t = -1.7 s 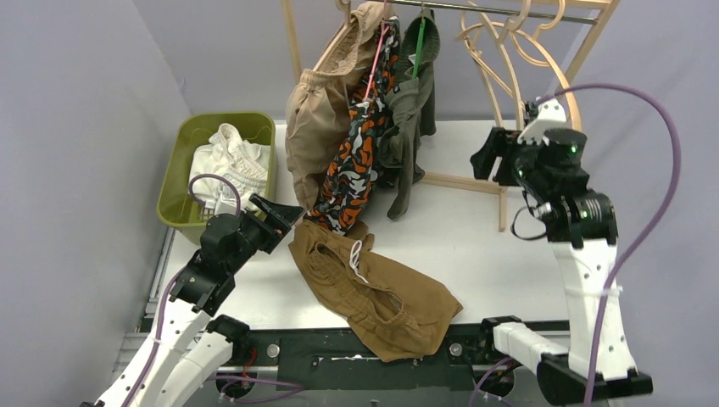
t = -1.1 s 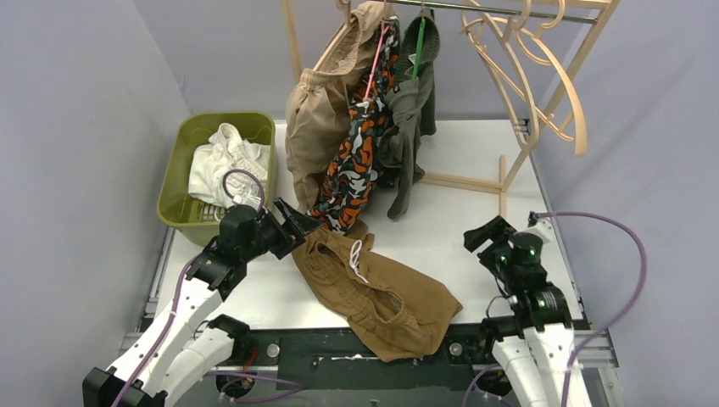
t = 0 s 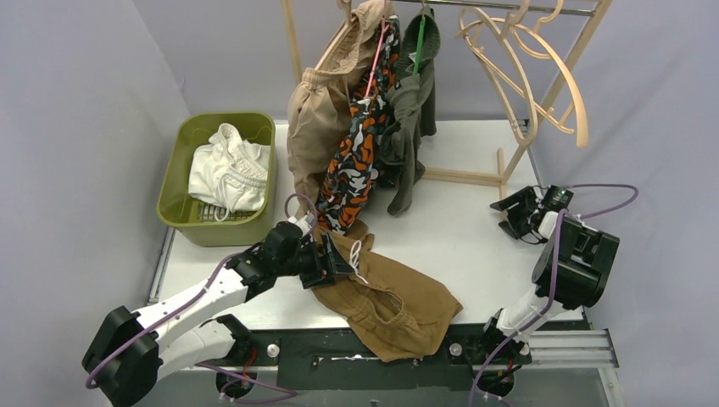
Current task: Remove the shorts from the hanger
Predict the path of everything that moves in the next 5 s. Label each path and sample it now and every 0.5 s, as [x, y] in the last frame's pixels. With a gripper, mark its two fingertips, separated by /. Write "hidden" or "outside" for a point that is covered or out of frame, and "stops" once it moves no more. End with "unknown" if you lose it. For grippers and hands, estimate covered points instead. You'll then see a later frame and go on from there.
brown shorts: [374, 292] [375, 292] [376, 292] [374, 292] [371, 292] [367, 292] [348, 279] [294, 235] [256, 170] [238, 179] [227, 184]
robot's left gripper: [334, 278]/[352, 271] [338, 280]/[357, 272] [341, 286]/[360, 276] [341, 294]/[361, 282] [339, 290]/[353, 280] [350, 280]/[351, 280] [316, 241]/[317, 241] [262, 195]/[262, 195] [221, 101]/[221, 101] [138, 63]/[139, 63] [219, 160]/[219, 160]
robot's right gripper: [494, 207]/[501, 222] [489, 203]/[500, 221] [415, 240]/[424, 243] [371, 302]/[375, 301] [357, 301]/[358, 301] [359, 300]/[361, 300] [374, 267]/[385, 268] [400, 268]/[411, 271] [394, 272]/[406, 275] [386, 269]/[398, 270] [395, 261]/[408, 262]

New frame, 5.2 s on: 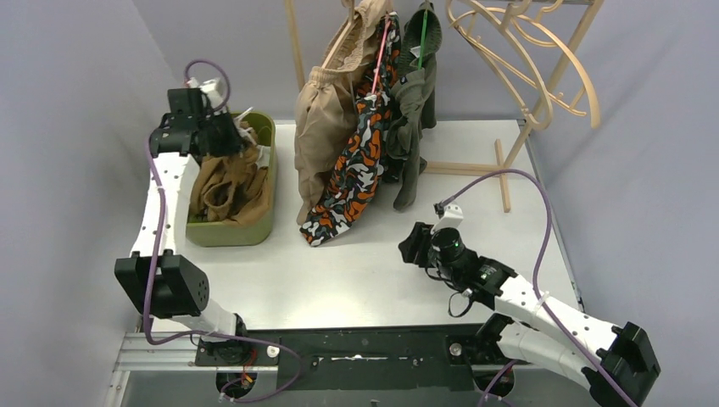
brown shorts: [230, 182] [228, 180] [228, 185] [231, 187] [231, 192] [231, 198] stops
robot's left gripper: [246, 146]/[246, 145] [222, 205]/[222, 205] [239, 227]/[240, 227] [234, 223]/[240, 221] [222, 164]/[240, 156] [254, 201]/[260, 198] [229, 186]/[249, 177] [233, 220]/[255, 210] stops
robot's right gripper: [402, 245]/[415, 246] [395, 250]/[409, 249] [404, 254]/[419, 252] [413, 256]/[428, 256] [421, 255]/[437, 256] [420, 253]/[439, 254] [420, 236]/[448, 240] [424, 215]/[449, 218] [415, 153]/[449, 159] [408, 112]/[436, 117] [407, 98]/[425, 100]

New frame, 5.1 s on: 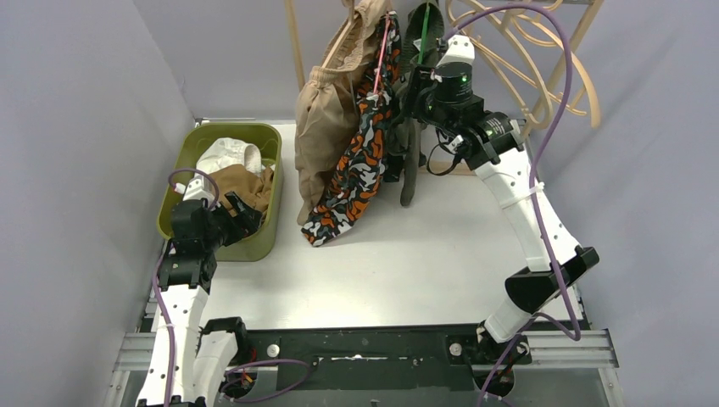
dark olive shorts: [412, 101] [411, 102] [414, 100] [426, 95] [437, 99] [441, 133] [444, 181] [443, 226] [426, 255] [414, 270] [410, 270]
green hanger: [422, 43] [421, 46] [423, 42] [437, 39] [453, 52] [458, 95] [458, 151] [455, 202] [425, 237] [400, 251] [393, 253]
robot's left gripper: [238, 222]/[259, 213] [237, 222]/[258, 212] [237, 222]/[258, 212] [238, 222]/[259, 212] [238, 222]/[259, 212] [238, 222]/[259, 212] [243, 222]/[264, 213] [268, 201]/[287, 199] [316, 219]/[333, 222] [351, 231]/[371, 236] [347, 231]/[350, 231]
robot's right gripper: [408, 98]/[428, 100] [389, 97]/[420, 97] [406, 98]/[415, 98] [441, 99]/[443, 99] [451, 102]/[453, 102] [451, 156]/[453, 156] [458, 234]/[459, 234] [459, 249]/[461, 249] [446, 288]/[447, 287] [431, 290]/[432, 289] [428, 291]/[429, 290]

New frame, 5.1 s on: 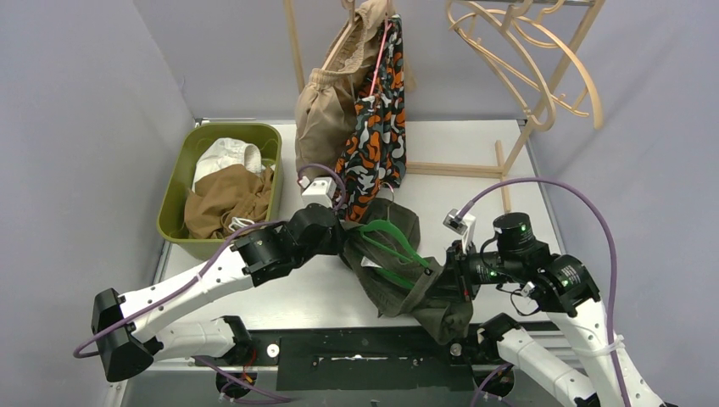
dark olive shorts: [410, 270] [399, 284] [397, 289] [395, 289] [395, 288] [392, 284] [389, 282] stops
green hanger: [392, 253] [374, 275] [381, 287] [381, 287] [380, 286] [377, 281] [378, 277] [377, 277] [376, 276] [374, 273] [371, 267]
robot's left gripper: [344, 233]/[344, 233] [336, 260]/[336, 260] [340, 262]/[340, 262] [340, 263]/[340, 263] [339, 263]/[339, 263] [321, 250]/[321, 250] [299, 242]/[299, 242] [312, 241]/[312, 241] [309, 245]/[309, 245] [311, 243]/[311, 243] [315, 235]/[315, 235]
robot's right gripper: [426, 291]/[427, 290] [407, 292]/[418, 285] [378, 283]/[395, 273] [396, 266]/[418, 258] [386, 274]/[399, 270] [383, 276]/[384, 275] [389, 278]/[389, 277] [394, 282]/[395, 281] [389, 283]/[390, 282] [396, 275]/[396, 275] [391, 279]/[392, 278]

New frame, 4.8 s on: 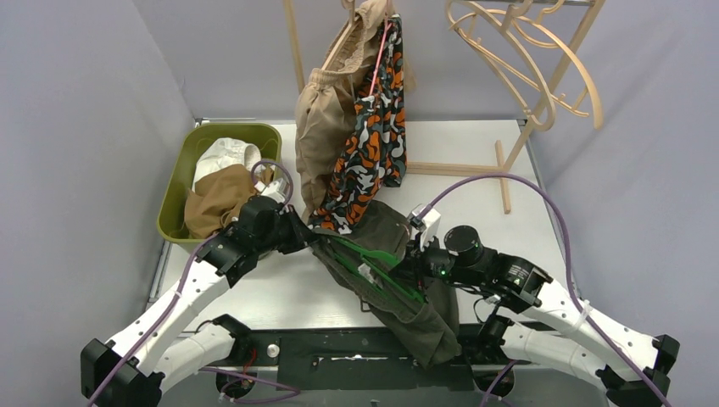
dark olive shorts: [389, 281] [385, 282] [380, 282] [376, 284] [377, 284] [377, 284] [376, 281] stops
green hanger: [372, 269] [369, 263] [366, 258] [363, 255] [356, 249] [349, 245] [332, 240] [314, 235] [296, 233] [283, 230] [274, 227]
robot's left gripper: [315, 236]/[315, 236] [302, 233]/[302, 233] [294, 235]/[294, 235] [312, 255]/[323, 252] [334, 257]/[345, 251] [347, 252]/[347, 252] [316, 233]/[316, 232] [302, 228]/[303, 227] [272, 230]/[273, 229] [261, 226]/[261, 226] [262, 227]/[262, 227]
robot's right gripper: [391, 271]/[392, 271] [391, 281]/[392, 280] [393, 275]/[394, 274] [384, 264]/[385, 263] [378, 260]/[379, 260] [373, 261]/[374, 261] [379, 267]/[395, 256] [384, 282]/[386, 280] [392, 263]/[392, 263] [393, 270]/[414, 262] [369, 258]/[389, 251]

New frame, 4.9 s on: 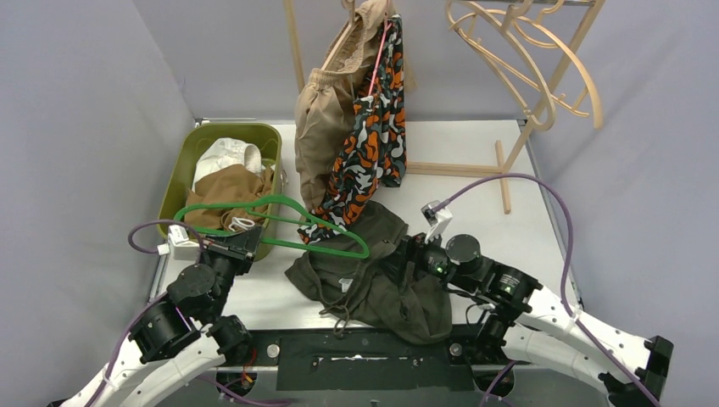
green hanger: [273, 227] [277, 230] [281, 232] [280, 230] [280, 227] [316, 221] [353, 221] [372, 223] [373, 234] [368, 242] [365, 246]
robot's left gripper: [262, 225]/[262, 225] [272, 232]/[272, 232] [265, 233]/[265, 233] [262, 235]/[262, 235] [262, 231]/[262, 231] [290, 228]/[304, 221] [322, 225]/[340, 224] [342, 228]/[362, 226] [345, 236]/[354, 229] [321, 191]/[340, 184] [327, 201]/[344, 199]
robot's right gripper: [375, 261]/[396, 252] [353, 252]/[360, 252] [352, 252]/[357, 251] [357, 253]/[360, 251] [363, 248]/[363, 248] [399, 245]/[400, 245] [435, 246]/[436, 246] [453, 247]/[454, 246] [430, 256]/[431, 256] [420, 263]/[421, 263] [419, 267]/[419, 266]

